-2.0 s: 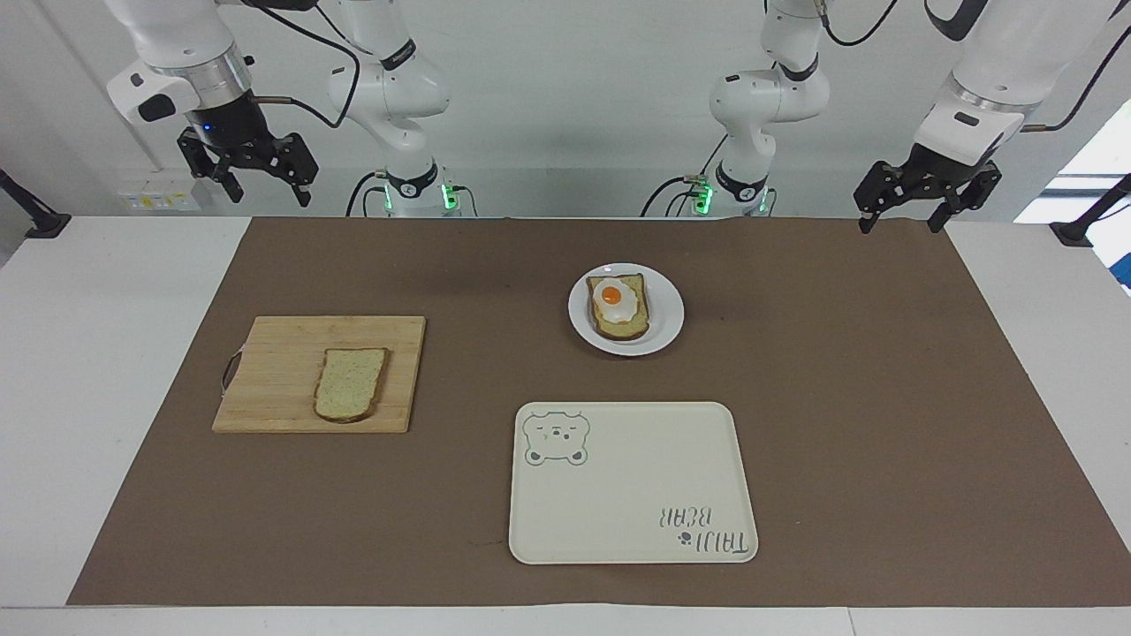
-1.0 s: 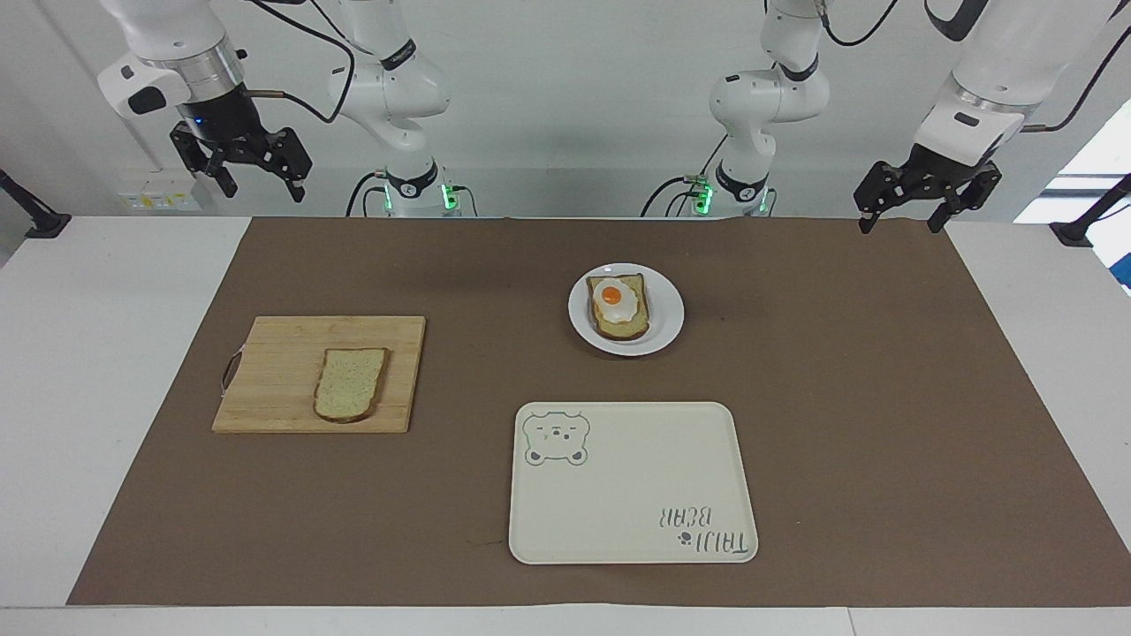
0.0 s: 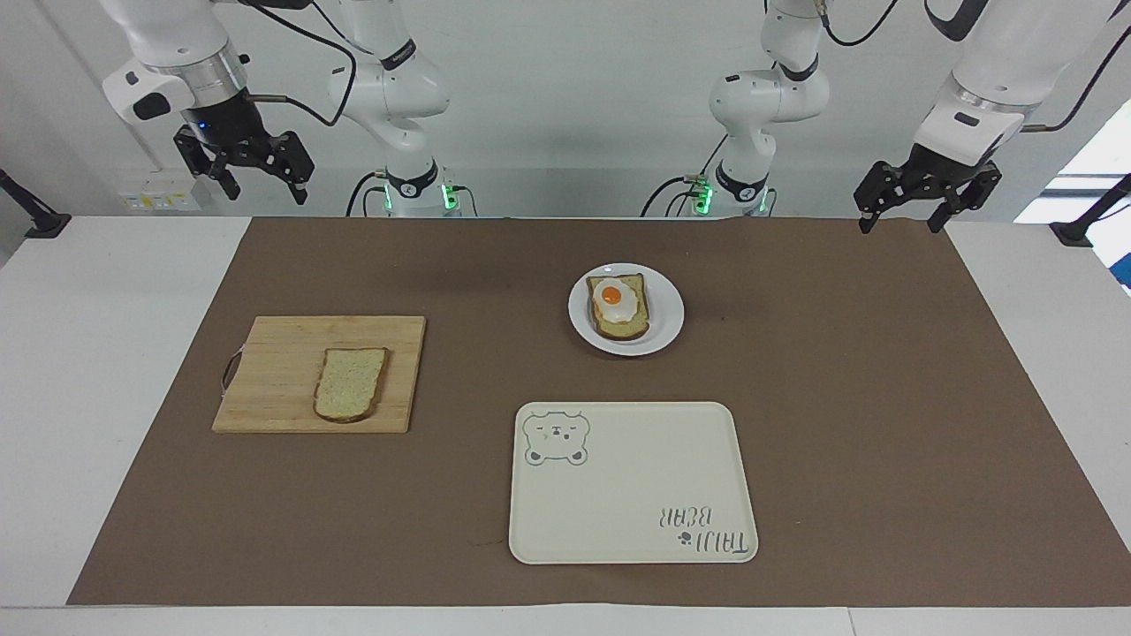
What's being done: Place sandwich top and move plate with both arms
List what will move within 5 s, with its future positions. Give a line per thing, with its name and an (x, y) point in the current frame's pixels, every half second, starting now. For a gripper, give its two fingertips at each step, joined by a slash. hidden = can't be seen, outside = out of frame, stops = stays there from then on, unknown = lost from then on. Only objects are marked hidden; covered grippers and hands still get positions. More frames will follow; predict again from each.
robot's left gripper: (867, 228)/(931, 226) (867, 228)/(931, 226) (867, 228)/(931, 226) (867, 228)/(931, 226) (867, 228)/(931, 226) (867, 228)/(931, 226) (867, 228)/(931, 226) (867, 228)/(931, 226) (882, 225)/(945, 222) (912, 211)/(975, 204) (912, 211)/(975, 204)
robot's right gripper: (237, 195)/(299, 199) (237, 197)/(299, 202) (239, 199)/(301, 203) (239, 200)/(301, 204) (247, 247)/(308, 250) (266, 322)/(325, 319) (278, 370)/(331, 364) (299, 392)/(346, 386) (301, 392)/(346, 385) (320, 392)/(338, 389) (325, 391)/(330, 390)

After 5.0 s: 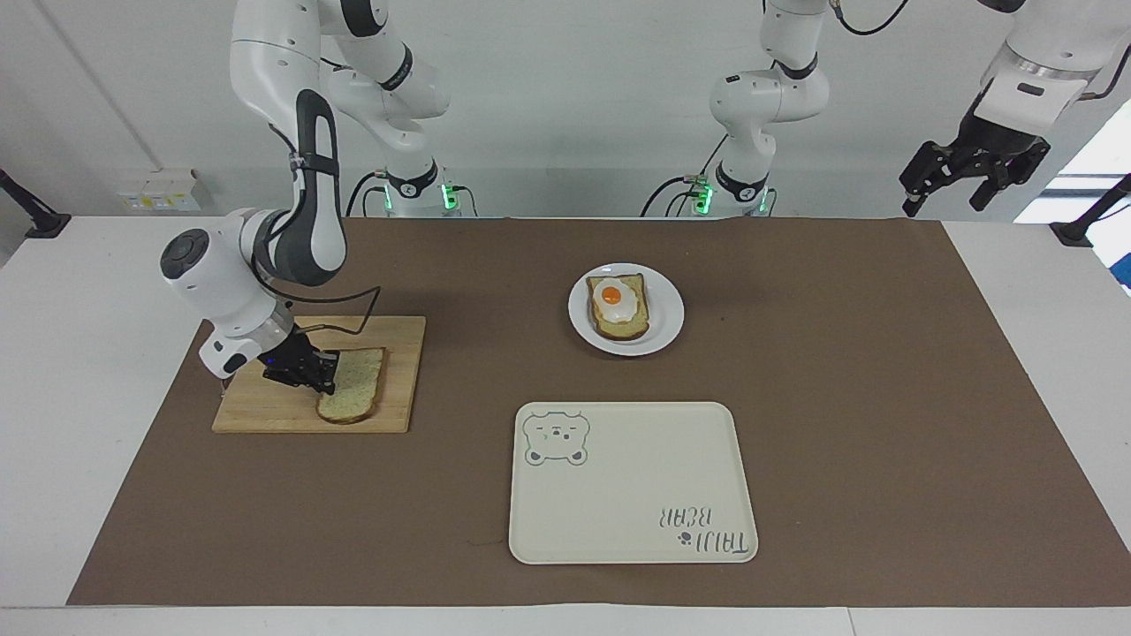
plain bread slice: (352, 383) (359, 380) (383, 372) (437, 360) (503, 341) (565, 317) (610, 284) (633, 263) (642, 263) (642, 273) (639, 287)
robot's left gripper: (912, 211)/(975, 204) (912, 211)/(975, 204) (912, 211)/(975, 204) (912, 211)/(975, 204) (912, 211)/(975, 204) (912, 211)/(974, 204) (912, 210)/(974, 204) (901, 210)/(963, 206) (896, 209)/(957, 207) (887, 211)/(947, 209) (870, 226)/(928, 225)
robot's right gripper: (325, 391)/(330, 390) (331, 388)/(336, 388) (348, 377)/(352, 376) (408, 363)/(412, 362) (476, 346)/(481, 345) (538, 320)/(542, 318) (584, 289)/(589, 287) (606, 270)/(610, 268) (615, 268)/(619, 266) (615, 274)/(619, 273) (615, 292)/(619, 290)

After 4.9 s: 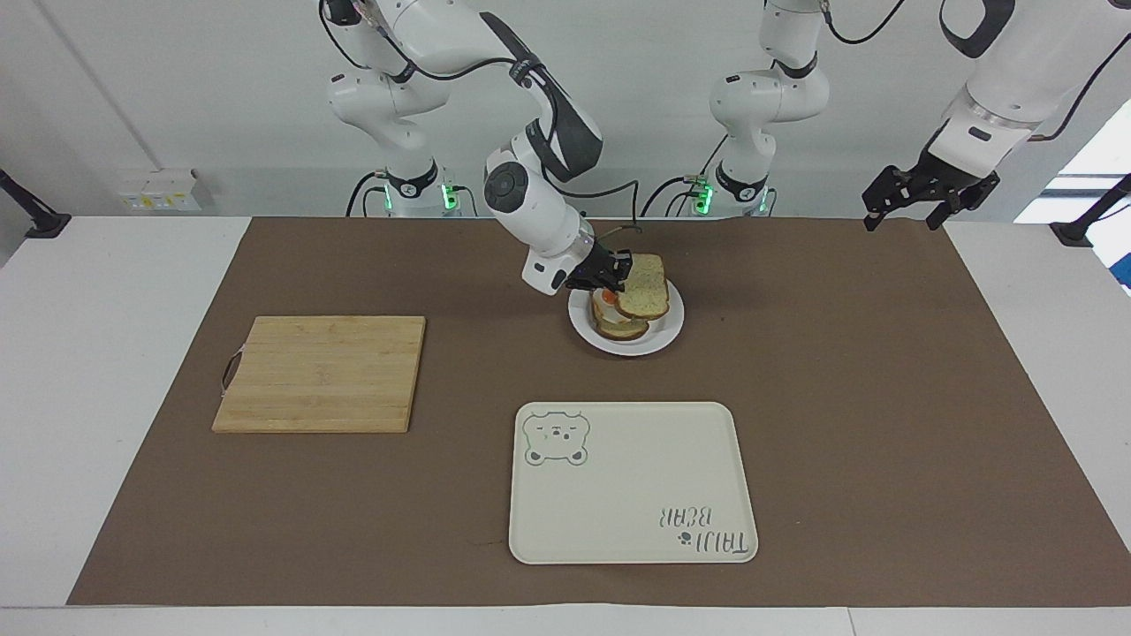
robot's left gripper: (871, 226)/(929, 224) (850, 238)/(905, 240) (827, 238)/(876, 250) (826, 240)/(872, 255) (810, 243)/(851, 261) (781, 261)/(819, 279) (726, 288)/(762, 305) (691, 295)/(724, 309) (678, 291)/(705, 308) (668, 291)/(690, 310) (667, 301)/(674, 308)
robot's right gripper: (616, 291)/(620, 289) (606, 295)/(610, 293) (602, 296)/(606, 295) (590, 302)/(613, 294) (562, 314)/(605, 300) (507, 330)/(554, 317) (447, 329)/(498, 318) (432, 292)/(486, 282) (390, 254)/(448, 246) (380, 246)/(439, 237) (350, 203)/(413, 195)

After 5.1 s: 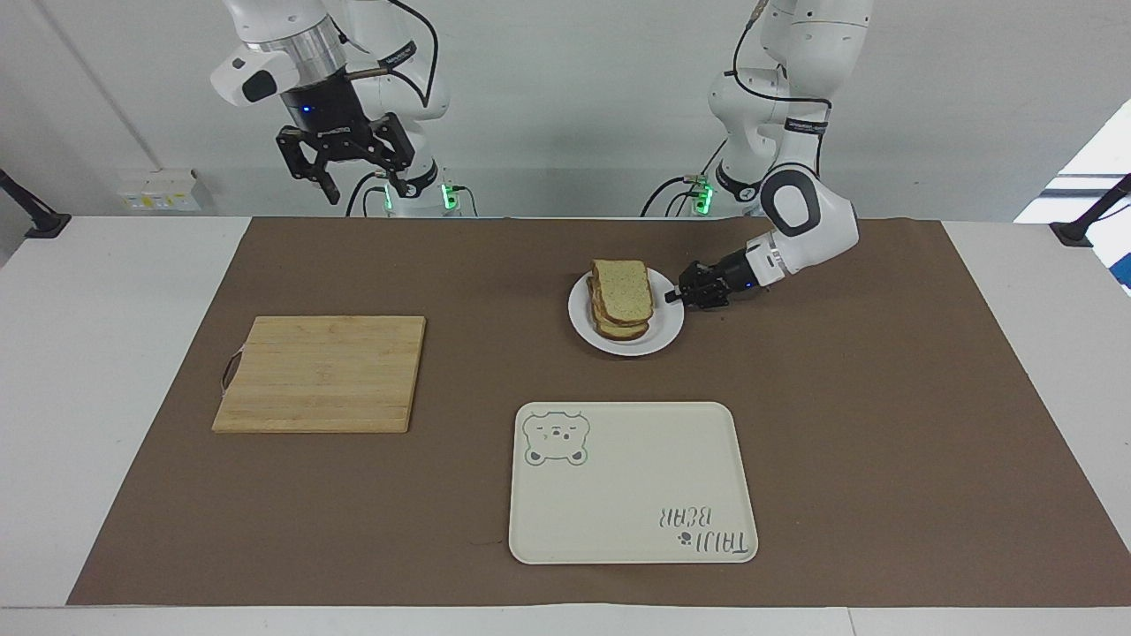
plain bread slice: (622, 291) (619, 290) (617, 287) (619, 286) (624, 285) (633, 298) (643, 323) (660, 353) (659, 383) (650, 410) (637, 418)
white round plate: (626, 309) (622, 307) (622, 305) (622, 304) (629, 305) (637, 321) (648, 346) (668, 378) (666, 408) (655, 438) (642, 445)
bread slice with fried egg: (619, 306) (615, 304) (614, 303) (615, 302) (621, 303) (628, 318) (637, 345) (656, 375) (655, 404) (645, 431) (632, 439)
robot's left gripper: (667, 301)/(673, 308) (661, 298)/(666, 304) (661, 298)/(661, 299) (664, 298)/(664, 299) (670, 298)/(670, 299) (679, 309)/(680, 310) (693, 332)/(693, 333) (720, 359)/(720, 360) (717, 389)/(717, 390) (708, 425)/(708, 426) (694, 428)/(695, 429)
robot's right gripper: (338, 199)/(401, 193) (284, 190)/(343, 191) (239, 185)/(295, 192) (225, 190)/(285, 196) (228, 203)/(291, 209) stops

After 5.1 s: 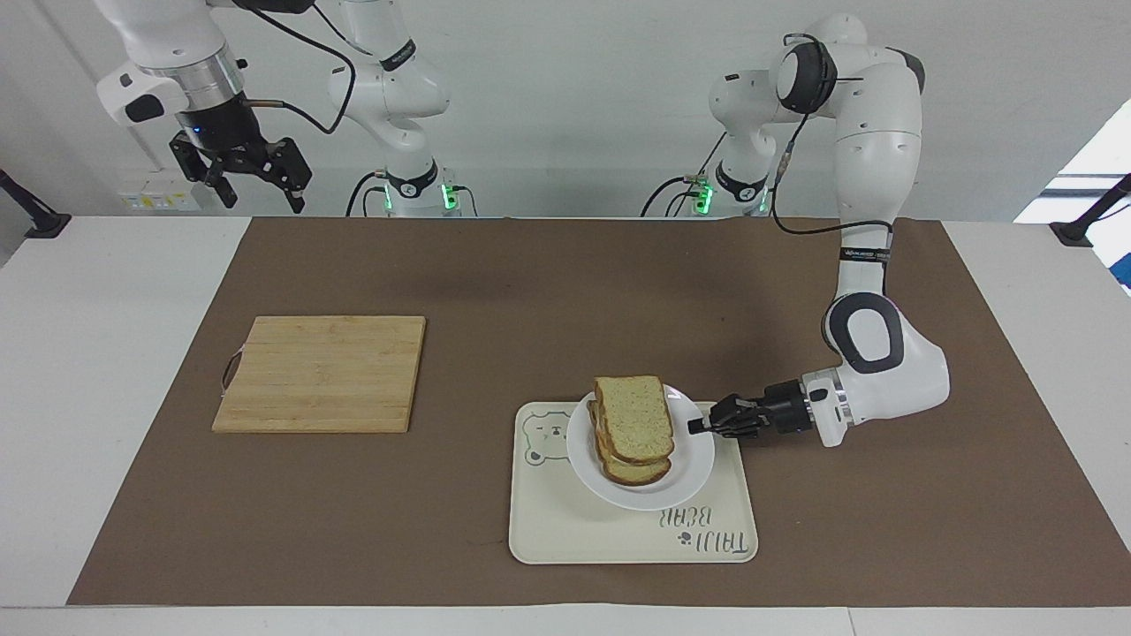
plain bread slice: (634, 419) (633, 433) (636, 442) stops
robot's left gripper: (692, 430)/(693, 431) (689, 441)/(689, 442) (687, 443)/(692, 447) (693, 435)/(709, 448) (720, 419)/(741, 431) (759, 383)/(796, 394) (815, 342)/(863, 350) (854, 304)/(913, 306) (863, 266)/(924, 265) (868, 230)/(931, 229) (868, 228)/(930, 227)

